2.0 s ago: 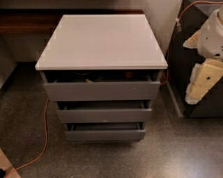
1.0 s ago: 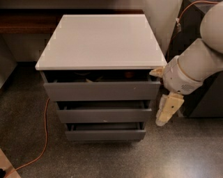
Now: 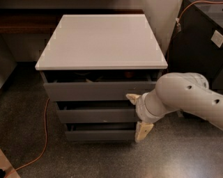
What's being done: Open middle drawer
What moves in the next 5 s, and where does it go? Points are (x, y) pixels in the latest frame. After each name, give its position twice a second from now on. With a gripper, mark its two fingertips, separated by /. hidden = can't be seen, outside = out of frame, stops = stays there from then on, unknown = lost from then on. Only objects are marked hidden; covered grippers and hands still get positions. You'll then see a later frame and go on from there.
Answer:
robot gripper: (126, 96)/(137, 141) (121, 101)/(132, 143) (117, 105)/(128, 143) (121, 108)/(131, 145) (124, 108)/(133, 143) (126, 106)/(135, 138) (126, 104)/(134, 135) (127, 103)/(134, 133) (127, 103)/(133, 131) (127, 105)/(131, 127) (127, 108)/(129, 122)

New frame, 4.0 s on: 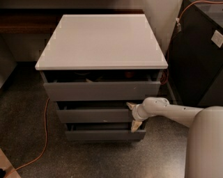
grey drawer: (104, 112) (104, 112) (104, 113) (104, 114) (103, 117) (103, 118) stops
robot gripper: (127, 103)/(133, 131) (127, 105)/(131, 127) (127, 108)/(129, 122) (127, 111)/(128, 121) (127, 116)/(128, 126) (126, 119)/(127, 128) (126, 121)/(127, 131) stops

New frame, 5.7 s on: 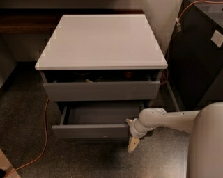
grey drawer: (103, 120) (103, 121) (103, 123) (103, 124) (103, 125) (103, 126) (103, 127) (103, 128) stops
robot gripper: (126, 120)/(130, 152) (126, 123)/(129, 147) (127, 126)/(128, 141) (127, 129)/(127, 139) (127, 131)/(127, 142) (126, 133)/(126, 143) (126, 134)/(126, 144) (126, 134)/(126, 149) (125, 133)/(127, 158) (123, 130)/(127, 164) (121, 126)/(126, 161)

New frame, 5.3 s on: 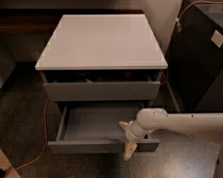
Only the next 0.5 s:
robot gripper: (120, 123)/(126, 159) (117, 116)/(123, 151)

